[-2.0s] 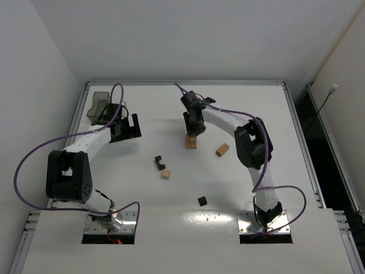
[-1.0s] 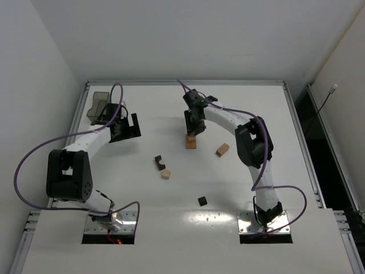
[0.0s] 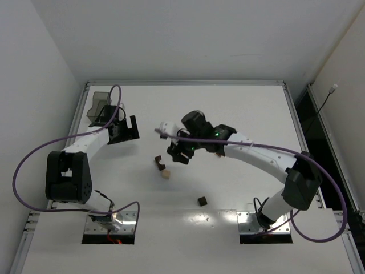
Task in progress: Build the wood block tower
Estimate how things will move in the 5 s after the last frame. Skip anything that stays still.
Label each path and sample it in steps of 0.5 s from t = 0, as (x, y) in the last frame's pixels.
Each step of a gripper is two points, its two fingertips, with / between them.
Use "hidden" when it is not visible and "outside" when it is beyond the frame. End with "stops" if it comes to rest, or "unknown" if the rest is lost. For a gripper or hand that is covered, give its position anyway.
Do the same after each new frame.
small light wood cube: (165, 175) hidden hidden hidden hidden hidden (194, 142) stops
robot's left gripper: (121, 140)/(139, 137) (116, 136)/(133, 132) (116, 137)/(133, 132) stops
robot's right gripper: (173, 160)/(176, 150) (167, 180)/(167, 171) (163, 176)/(164, 167) (167, 177)/(167, 170) (168, 171)/(169, 168) (191, 144)/(194, 142) (191, 145)/(195, 144) (190, 147)/(194, 146) (192, 146)/(196, 146) (190, 146)/(194, 146) (189, 145)/(192, 144)

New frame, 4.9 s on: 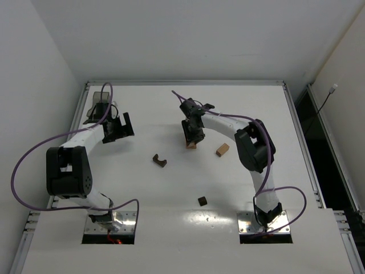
light wood rectangular block: (222, 150) (222, 150) (222, 150) (222, 150) (222, 150) (222, 150) (222, 150) (222, 150) (219, 135) hidden (198, 131)
robot's left gripper: (117, 139)/(134, 134) (118, 140)/(135, 135) (120, 141)/(136, 136) (129, 140)/(145, 139) (147, 144)/(161, 151) (146, 144)/(160, 150) (146, 144)/(160, 150) (146, 144)/(160, 150) (145, 144)/(160, 150) (145, 142)/(159, 148) (135, 137)/(150, 140)
robot's right gripper: (189, 145)/(192, 144) (188, 146)/(194, 145) (187, 151)/(198, 144) (208, 162)/(218, 151) (217, 153)/(228, 141) (216, 148)/(227, 138) (215, 151)/(225, 141) (217, 153)/(225, 145) (216, 142)/(221, 136) (208, 119)/(208, 110) (197, 133)/(195, 124)

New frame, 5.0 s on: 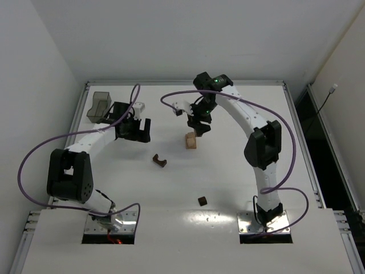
light wood rectangular block: (198, 131) (192, 134) stops
robot's left gripper: (135, 137)/(150, 140) (131, 136)/(147, 138) (130, 136)/(146, 138) (131, 137)/(146, 139) (130, 137)/(145, 138) (131, 137)/(146, 138) (134, 141)/(148, 144) (146, 153)/(149, 161) (154, 154)/(153, 168) (161, 150)/(159, 163) (163, 155)/(160, 165)
robot's right gripper: (197, 134)/(195, 125) (191, 138)/(190, 130) (190, 139)/(189, 131) (189, 138)/(188, 130) (189, 139)/(189, 131) (188, 140)/(187, 127) (197, 120)/(201, 103) (231, 118)/(243, 107) (231, 118)/(242, 108) (229, 123)/(240, 113) (229, 123)/(240, 114)

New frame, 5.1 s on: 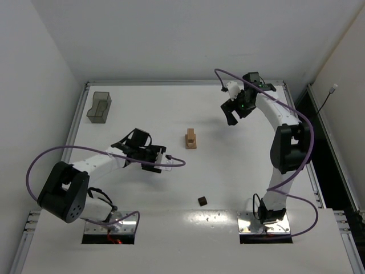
dark brown arch block: hidden hidden hidden (165, 140) (158, 136) (158, 136) (158, 136) (158, 136) hidden hidden hidden
robot's left gripper: (163, 156)/(160, 166) (162, 163)/(160, 169) (166, 155)/(166, 156) (168, 140)/(168, 140) (159, 135)/(161, 133) (150, 131)/(155, 129) (150, 125)/(158, 128) (148, 138)/(159, 141) (152, 137)/(162, 142) (154, 138)/(162, 142) (156, 138)/(160, 140)

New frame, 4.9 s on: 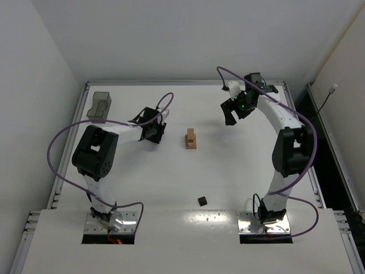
robot's left gripper: (157, 138)/(160, 140) (161, 119)/(165, 120) (175, 130)/(179, 129) (180, 137)/(184, 137) (185, 136)/(190, 136) (187, 135)/(191, 135) (188, 136)/(193, 136) (190, 137)/(194, 137) (190, 137)/(194, 137) (187, 137)/(198, 138) (190, 130)/(205, 132)

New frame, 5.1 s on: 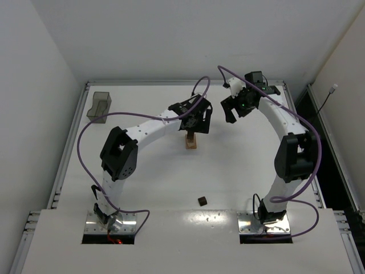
robot's left gripper: (190, 129)/(205, 131) (190, 129)/(202, 130) (188, 128)/(196, 129) (190, 130)/(196, 131) (189, 130)/(195, 131) (186, 129)/(196, 130) (186, 128)/(198, 129) (174, 102)/(191, 102) (116, 117)/(132, 111) (109, 115)/(124, 108) (109, 119)/(124, 111)
robot's right gripper: (227, 120)/(238, 112) (227, 120)/(238, 112) (227, 120)/(238, 112) (227, 120)/(238, 112) (227, 120)/(238, 112) (227, 120)/(238, 112) (227, 120)/(238, 112) (221, 131)/(229, 123) (207, 194)/(203, 184) (210, 198)/(203, 190) (207, 198)/(204, 190)

